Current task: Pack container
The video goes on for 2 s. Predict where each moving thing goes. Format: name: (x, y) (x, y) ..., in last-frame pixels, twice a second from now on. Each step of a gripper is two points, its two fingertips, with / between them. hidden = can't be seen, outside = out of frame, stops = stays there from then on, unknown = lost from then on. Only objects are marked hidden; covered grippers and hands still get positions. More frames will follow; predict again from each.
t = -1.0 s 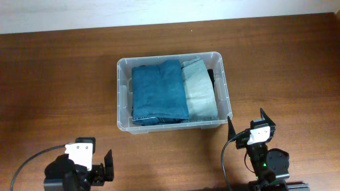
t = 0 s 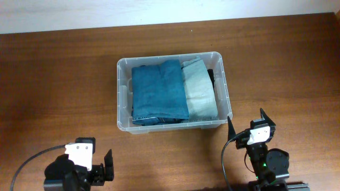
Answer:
robot's left gripper: (78, 151)/(111, 152) (82, 126)/(113, 126) stops

